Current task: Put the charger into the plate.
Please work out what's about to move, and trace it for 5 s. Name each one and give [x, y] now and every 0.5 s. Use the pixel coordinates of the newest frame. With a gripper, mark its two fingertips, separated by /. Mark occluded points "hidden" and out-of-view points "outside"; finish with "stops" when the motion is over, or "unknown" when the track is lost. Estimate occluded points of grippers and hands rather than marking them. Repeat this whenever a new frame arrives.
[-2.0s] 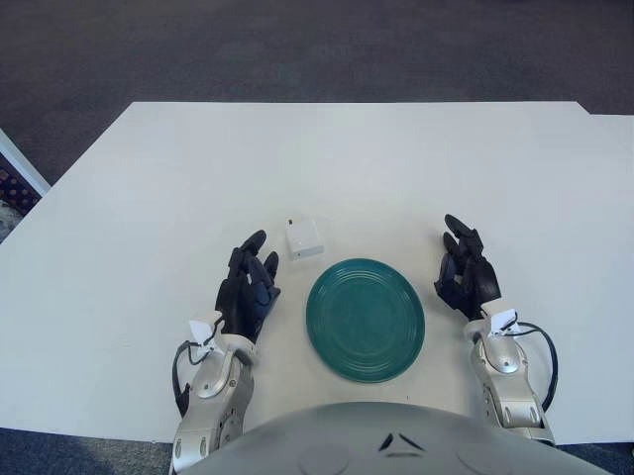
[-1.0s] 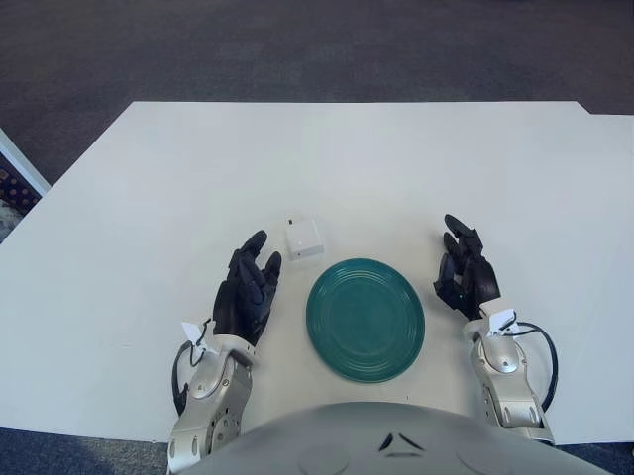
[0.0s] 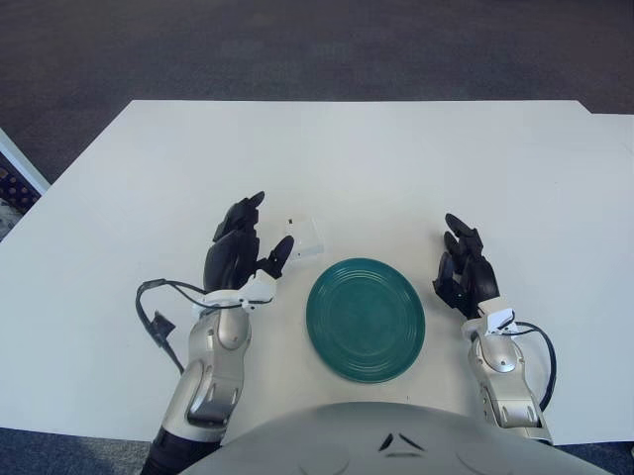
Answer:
white charger: [304, 239] [304, 239] [304, 239] [304, 239] [304, 239] [300, 236] [292, 231] [285, 229] stops
left gripper: [291, 237]/[263, 193] [309, 232]/[285, 180] [323, 237]/[305, 182] [327, 248]/[316, 194] [328, 258]/[322, 206] [325, 257]/[323, 210] [320, 248]/[316, 209] [314, 243]/[306, 213] stops

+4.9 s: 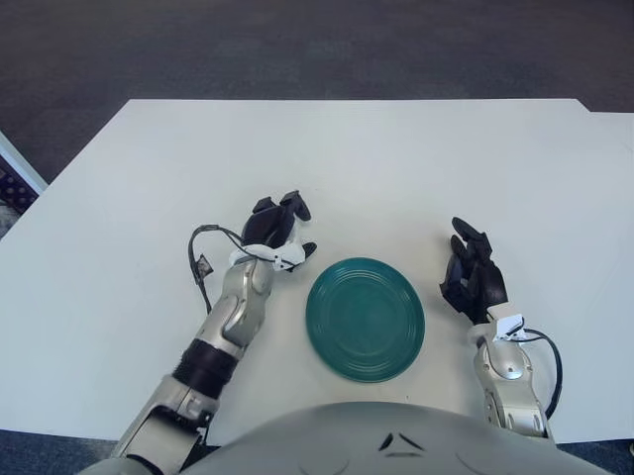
white charger: [285, 232] [284, 211] [309, 240] [333, 269] [352, 302] [359, 332] [361, 330] [363, 316] [344, 291] [320, 262] [296, 239]
green plate: [365, 320] [365, 320] [365, 320] [365, 320] [365, 320] [365, 320] [365, 319] [365, 312] [348, 294] [327, 273] [307, 255]
left gripper: [316, 244]/[308, 219] [320, 227]/[314, 195] [342, 262]/[341, 225] [364, 298]/[368, 255] [378, 335]/[387, 292] [384, 369]/[396, 325] [385, 366]/[396, 323] [388, 346]/[395, 298] [355, 313]/[356, 268] [314, 277]/[306, 239] [277, 248]/[256, 220]
right gripper: [455, 255]/[454, 219] [454, 256]/[455, 222] [450, 258]/[451, 222] [445, 259]/[448, 223] [440, 259]/[444, 222] [439, 258]/[444, 220] [439, 257]/[444, 220] [437, 257]/[442, 220] [435, 256]/[439, 219] [433, 255]/[436, 218] [432, 255]/[433, 218]

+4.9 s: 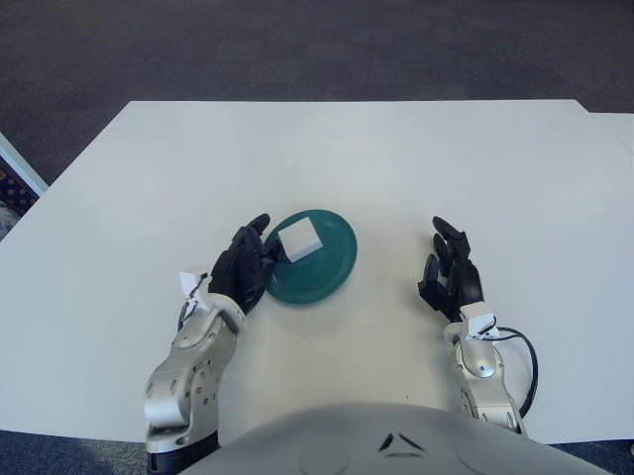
white charger: [300, 239] [281, 236] [278, 236] [279, 236] [281, 236] [285, 238] [295, 241] [311, 245] [316, 246] stops
green plate: [310, 256] [294, 250] [292, 249] [293, 249] [293, 250] [295, 253] [307, 256] [324, 259] stops
left gripper: [280, 248]/[266, 216] [265, 248]/[216, 235] [262, 245]/[205, 242] [262, 243]/[203, 245] [258, 242]/[207, 245] [237, 248]/[234, 229] [234, 246]/[257, 215] [250, 236]/[270, 207] [252, 232]/[275, 204] [243, 233]/[263, 207] [226, 236]/[237, 210]
right gripper: [432, 254]/[434, 218] [431, 256]/[430, 219] [431, 256]/[429, 218] [431, 256]/[428, 217] [431, 256]/[428, 216] [430, 253]/[427, 214] [427, 250]/[425, 211] [421, 247]/[421, 209] [416, 247]/[418, 209] stops

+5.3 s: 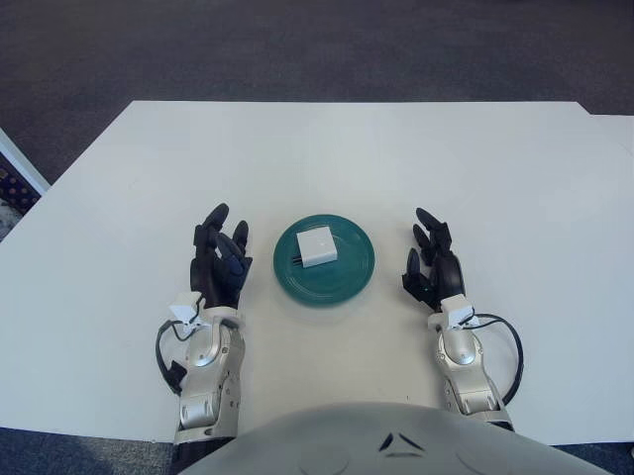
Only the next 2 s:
left gripper: [219, 236]/[226, 205] [236, 238]/[240, 212] [239, 238]/[244, 212] [241, 239]/[247, 212] [242, 241]/[250, 214]

